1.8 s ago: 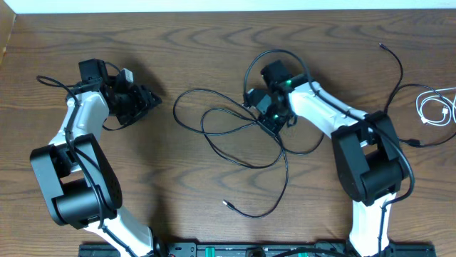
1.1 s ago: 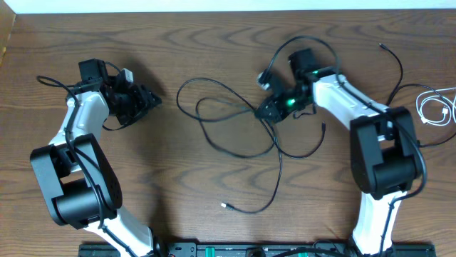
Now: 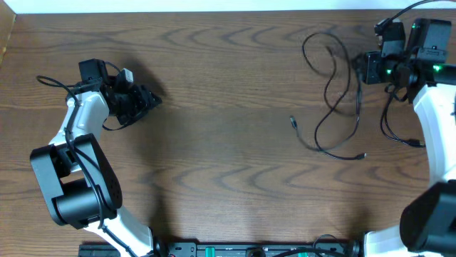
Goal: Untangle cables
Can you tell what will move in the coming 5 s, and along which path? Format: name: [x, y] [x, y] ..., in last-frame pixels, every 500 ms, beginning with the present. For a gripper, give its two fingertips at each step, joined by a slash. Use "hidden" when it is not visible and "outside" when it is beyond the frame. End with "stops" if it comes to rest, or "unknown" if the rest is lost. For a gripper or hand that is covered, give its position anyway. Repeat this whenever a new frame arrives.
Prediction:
long black cable: [331, 100] [335, 99] [339, 99] stops
robot's left gripper: [148, 110]/[161, 100] [148, 110]/[161, 101] [148, 110]/[161, 101] [148, 110]/[161, 100] [148, 110]/[161, 101] [154, 99]/[168, 91] [161, 85]/[177, 80] [169, 111]/[186, 108] [168, 124]/[185, 126] [166, 146]/[184, 148] [161, 155]/[180, 156]
robot's right gripper: [351, 61]/[371, 60] [342, 71]/[375, 69] stops

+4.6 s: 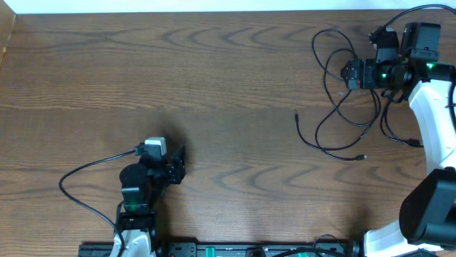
robot's left gripper: [165, 147]/[183, 148] [155, 148]/[175, 149] [149, 144]/[171, 146] stops
robot's right gripper: [342, 71]/[375, 69] [342, 71]/[375, 69] [342, 71]/[375, 69] [342, 71]/[375, 69] [342, 71]/[375, 69] [342, 71]/[375, 69] [346, 63]/[382, 59] [351, 72]/[403, 54] [387, 171]/outside [382, 219]/[452, 198] [363, 165]/[427, 149]

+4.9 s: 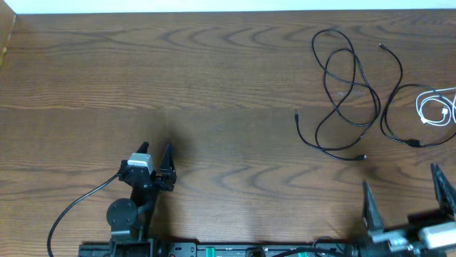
robot's right gripper: [364, 178]/[427, 161] [348, 148]/[405, 138] [321, 152]/[359, 137] stops

